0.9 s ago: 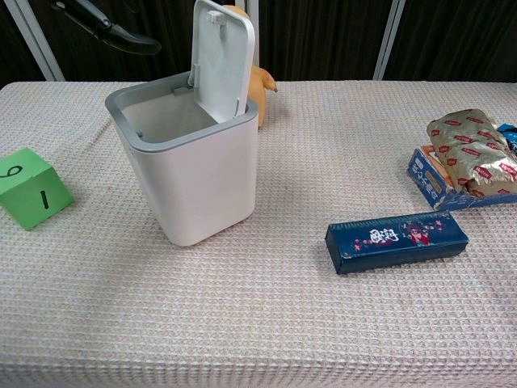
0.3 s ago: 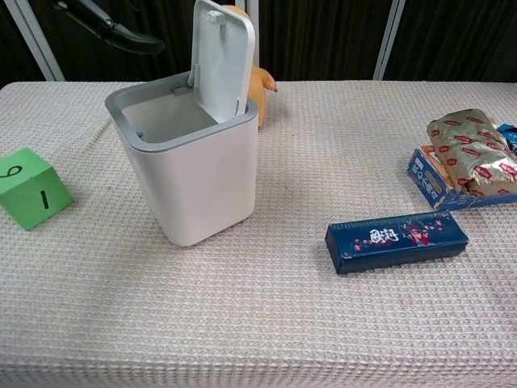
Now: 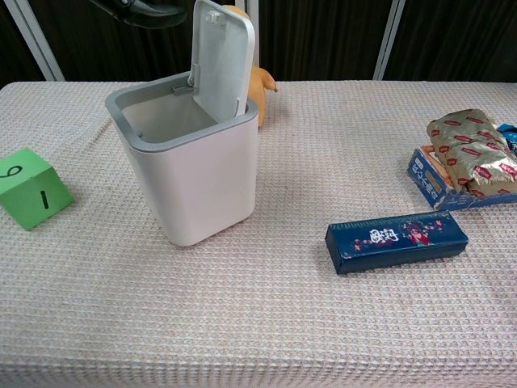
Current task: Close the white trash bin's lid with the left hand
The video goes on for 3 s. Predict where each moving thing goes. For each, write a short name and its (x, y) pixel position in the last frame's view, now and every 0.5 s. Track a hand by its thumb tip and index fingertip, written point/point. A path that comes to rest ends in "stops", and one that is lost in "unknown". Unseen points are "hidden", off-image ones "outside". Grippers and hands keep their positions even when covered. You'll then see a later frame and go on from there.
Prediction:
white trash bin lid: (221, 61) (221, 61) (211, 59) (187, 79) (181, 98) (180, 108) (182, 108)
left five-fingered robot hand: (185, 14)/(165, 0) (227, 0)/(212, 0) (234, 4)/(226, 19) (190, 40)/(181, 64) (153, 75)/(153, 97) (135, 100)/(146, 114) (112, 85)/(132, 93)

